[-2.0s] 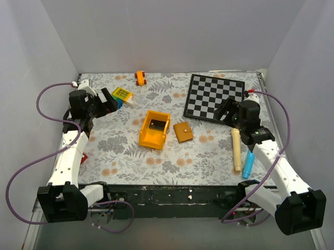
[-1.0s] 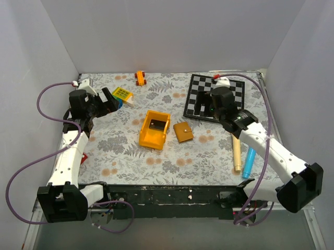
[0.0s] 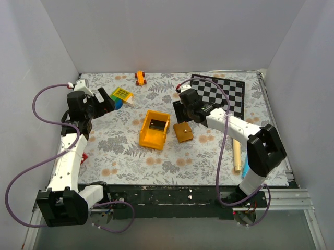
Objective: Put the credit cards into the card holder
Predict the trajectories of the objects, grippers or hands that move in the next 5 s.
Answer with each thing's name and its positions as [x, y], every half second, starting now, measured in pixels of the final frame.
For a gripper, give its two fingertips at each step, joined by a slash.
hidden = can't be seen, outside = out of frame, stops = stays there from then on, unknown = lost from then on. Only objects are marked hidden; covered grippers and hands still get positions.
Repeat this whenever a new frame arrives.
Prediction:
tan leather card holder: [183, 132] [183, 132] [183, 133] [184, 134] [186, 133] [192, 123] [197, 109] [195, 106] [194, 104] [194, 99] [193, 103]
robot's left gripper: [97, 108]/[114, 101] [98, 108]/[115, 102] [98, 108]/[115, 102] [99, 108]/[115, 102] [101, 107]/[117, 101] [132, 97]/[145, 94] [170, 95]/[177, 96] [185, 102]/[188, 103] [188, 105]/[188, 105] [189, 98]/[190, 98] [189, 104]/[190, 104]
robot's right gripper: [178, 118]/[189, 114] [183, 126]/[194, 125] [184, 130]/[193, 129] [187, 134]/[192, 134] [192, 134]/[194, 134] [199, 122]/[200, 122] [205, 112]/[206, 112] [204, 107]/[204, 107] [203, 108]/[204, 108] [202, 103]/[208, 103] [199, 102]/[205, 102]

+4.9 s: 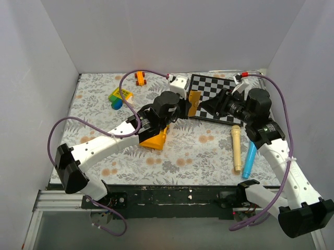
tan leather card holder: [193, 103] [194, 104] [195, 105] [194, 105] [193, 105] [194, 105] [195, 105] [187, 107] [191, 109] stops
robot's left gripper: [189, 103]/[190, 103] [189, 103]/[191, 103] [191, 104]/[192, 105] [192, 105]/[193, 106] [192, 105]/[193, 106] [191, 106]/[193, 106] [191, 105]/[193, 105] [183, 107]/[184, 107] [187, 108]/[188, 108] stops
robot's right gripper: [200, 103]/[206, 103] [196, 105]/[202, 106] [194, 105]/[200, 106] [196, 106]/[198, 106] [197, 106]/[197, 106] [199, 106]/[199, 106] [205, 109]/[205, 109] [203, 108]/[210, 109] [199, 106]/[204, 106] [199, 109]/[203, 109] [200, 109]/[201, 109]

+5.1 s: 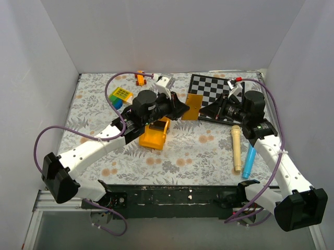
tan leather card holder: [192, 107] [192, 114] [193, 121] [200, 129] [188, 138] [191, 145] [190, 145] [191, 144] stops
robot's left gripper: [188, 106]/[189, 107] [183, 102]/[194, 107] [174, 99]/[187, 104] [164, 100]/[178, 105] [162, 103]/[176, 108] [162, 103]/[176, 108] [165, 106]/[179, 111] [179, 127]/[190, 134] [184, 139]/[184, 139] [181, 144]/[182, 145] [180, 145]/[181, 146]
robot's right gripper: [200, 109]/[201, 109] [202, 110]/[202, 110] [204, 109]/[204, 109] [207, 120]/[207, 120] [197, 128]/[197, 128] [196, 136]/[196, 136] [206, 139]/[206, 139] [211, 141]/[211, 141] [211, 141]/[211, 141] stops

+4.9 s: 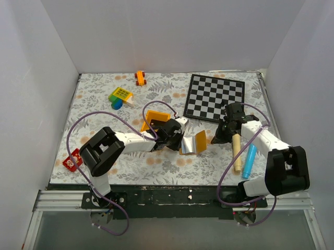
robot's left gripper: [180, 145]/[181, 146] [180, 145]/[181, 146] [180, 145]/[181, 145] [180, 145]/[181, 145] [180, 145]/[181, 145] [180, 145]/[181, 145] [180, 145]/[181, 145] [180, 145]/[181, 145] [184, 144]/[185, 144] [193, 143]/[193, 144] [192, 146]/[193, 147]
robot's right gripper: [213, 142]/[213, 142] [216, 146]/[218, 147] [215, 142]/[222, 144] [209, 126]/[209, 126] [190, 136]/[190, 136] [201, 141]/[201, 141] [201, 146]/[201, 146] [201, 146]/[201, 146] [198, 145]/[198, 145] [197, 145]/[197, 145] [207, 141]/[207, 141]

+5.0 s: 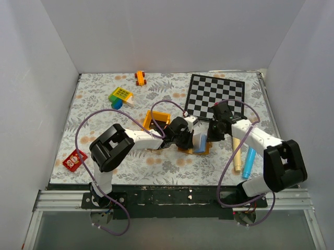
tan leather card holder: [194, 144] [194, 145] [194, 145] [194, 145] [193, 144] [193, 144] [192, 143] [188, 144] stops
robot's left gripper: [192, 146]/[193, 147] [192, 146]/[193, 147] [192, 146]/[193, 146] [192, 146]/[193, 146] [190, 141]/[191, 141] [185, 139]/[185, 140] [181, 133]/[182, 133] [181, 134]/[182, 134] [184, 145]/[184, 145] stops
robot's right gripper: [208, 140]/[208, 140] [207, 137]/[207, 137] [207, 140]/[207, 140] [204, 142]/[204, 142] [198, 142]/[198, 142] [192, 139]/[192, 139] [188, 143]/[188, 143] [185, 144]/[185, 144] [185, 144]/[185, 144] [187, 141]/[187, 141] [194, 142]/[194, 142]

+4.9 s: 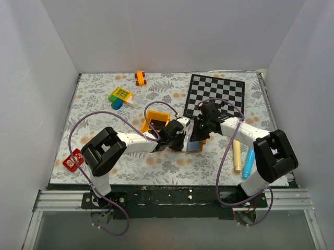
robot's right gripper: [191, 140]/[191, 140] [194, 144]/[194, 144] [189, 143]/[189, 143] [184, 142]/[184, 142] [191, 139]/[191, 139] [197, 144]/[197, 144] [198, 144]/[198, 144] [192, 142]/[192, 142] [187, 141]/[187, 141] stops

